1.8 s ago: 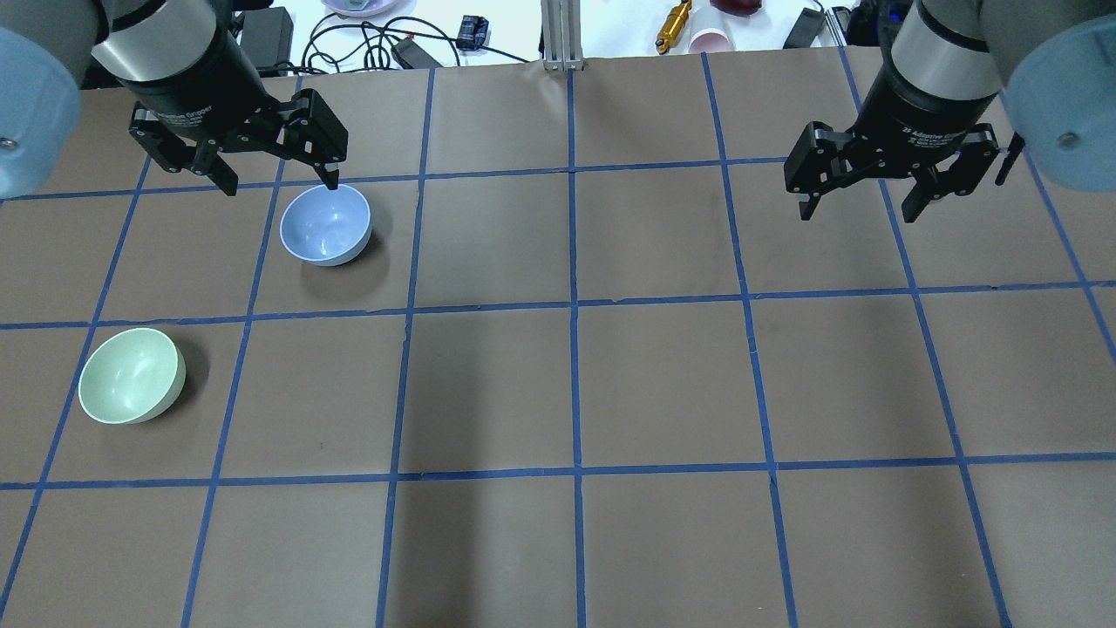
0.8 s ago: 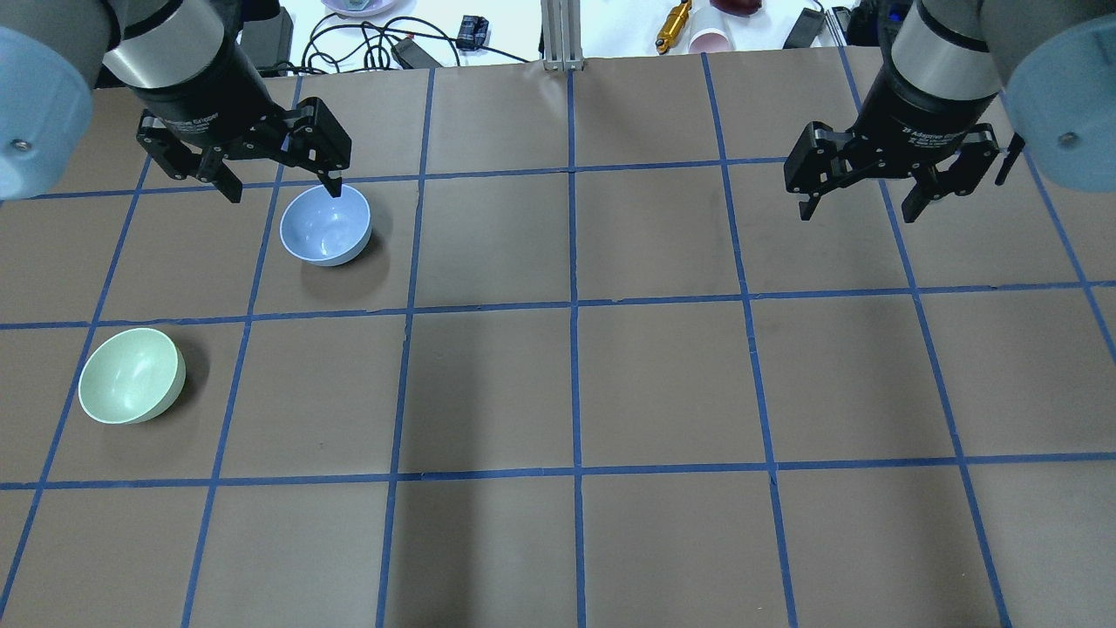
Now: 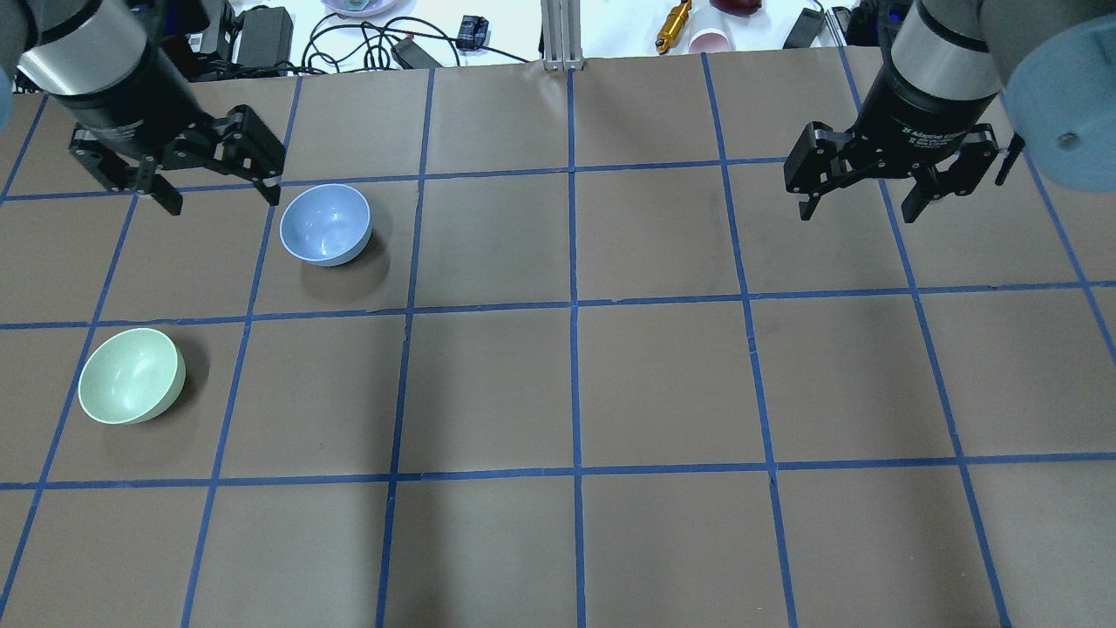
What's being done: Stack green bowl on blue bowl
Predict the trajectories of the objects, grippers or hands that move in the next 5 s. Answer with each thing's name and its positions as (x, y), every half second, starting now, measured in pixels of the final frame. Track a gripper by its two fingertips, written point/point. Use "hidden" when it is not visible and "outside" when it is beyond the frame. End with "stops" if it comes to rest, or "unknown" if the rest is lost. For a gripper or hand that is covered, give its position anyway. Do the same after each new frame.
robot's left gripper: (171, 214)/(260, 205) (75, 275)/(150, 264) (24, 331)/(88, 325) (39, 365)/(96, 363) (62, 382)/(114, 380) (80, 394)/(132, 392) (86, 396)/(137, 394) (99, 398)/(137, 396) (112, 398)/(122, 397) (109, 397)/(119, 397) (103, 389)/(109, 389)

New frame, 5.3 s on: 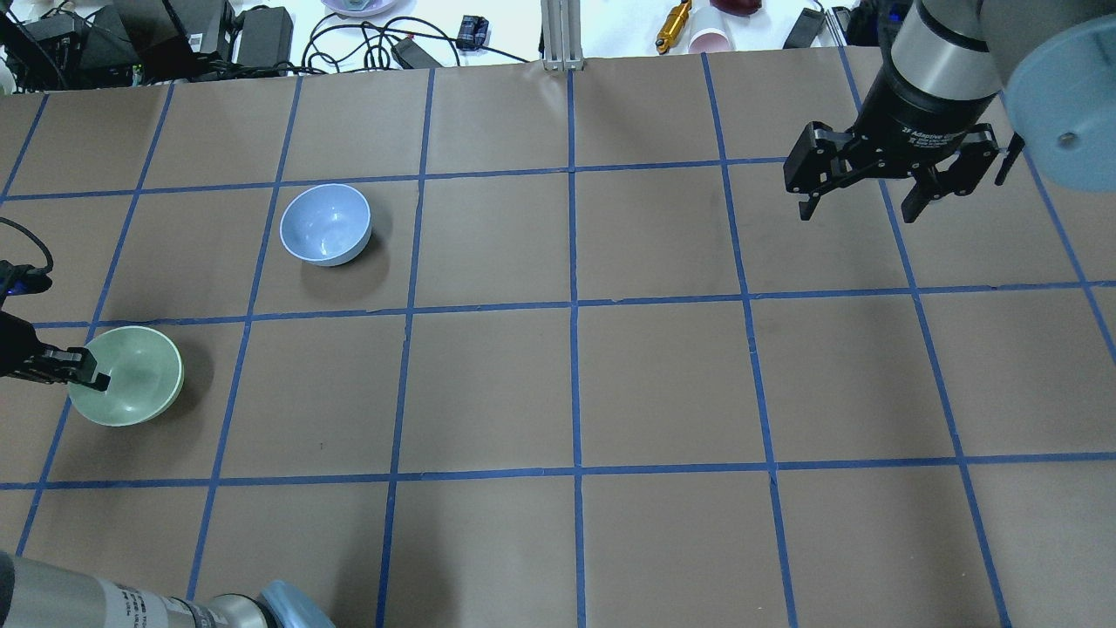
green bowl: (126, 375) (138, 299) (199, 240) (258, 212) (291, 198) (306, 195) (315, 207) (317, 216) stops
robot's left gripper: (99, 373)/(104, 372) (112, 322)/(116, 321) (179, 261)/(183, 259) (247, 230)/(250, 228) (275, 221)/(279, 219) (284, 219)/(288, 217) (273, 222)/(290, 213) (248, 220)/(292, 196) (238, 184)/(297, 162) (271, 163)/(348, 152) (276, 189)/(365, 182)

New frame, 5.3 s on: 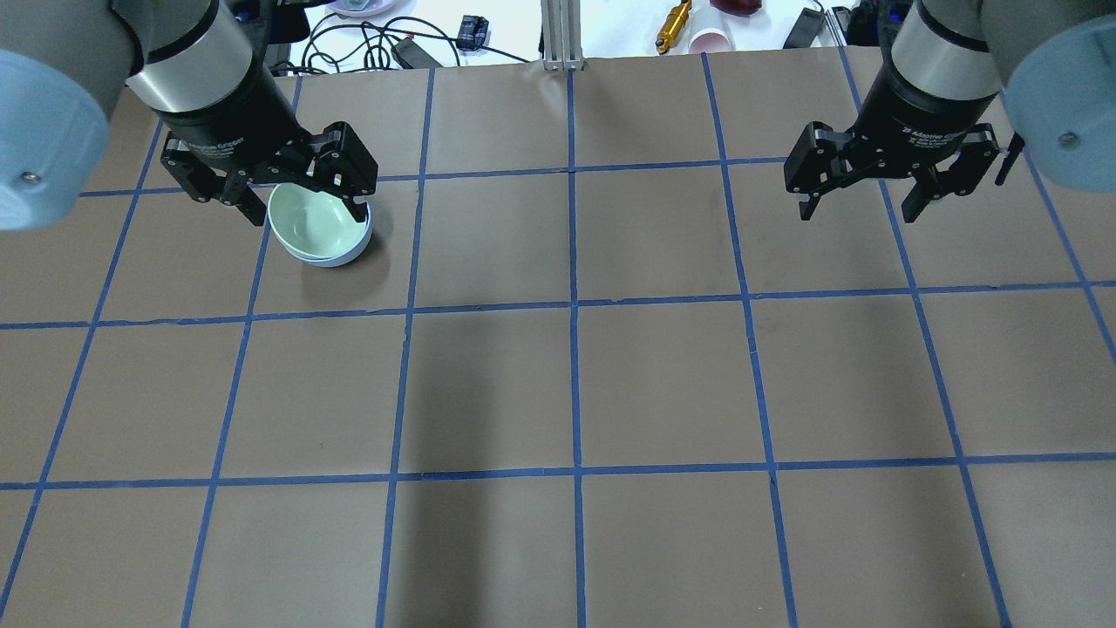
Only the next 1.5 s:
robot's left gripper: (268, 217)/(359, 212) (262, 212)/(353, 209) (263, 195)/(353, 196) (254, 190)/(345, 193)

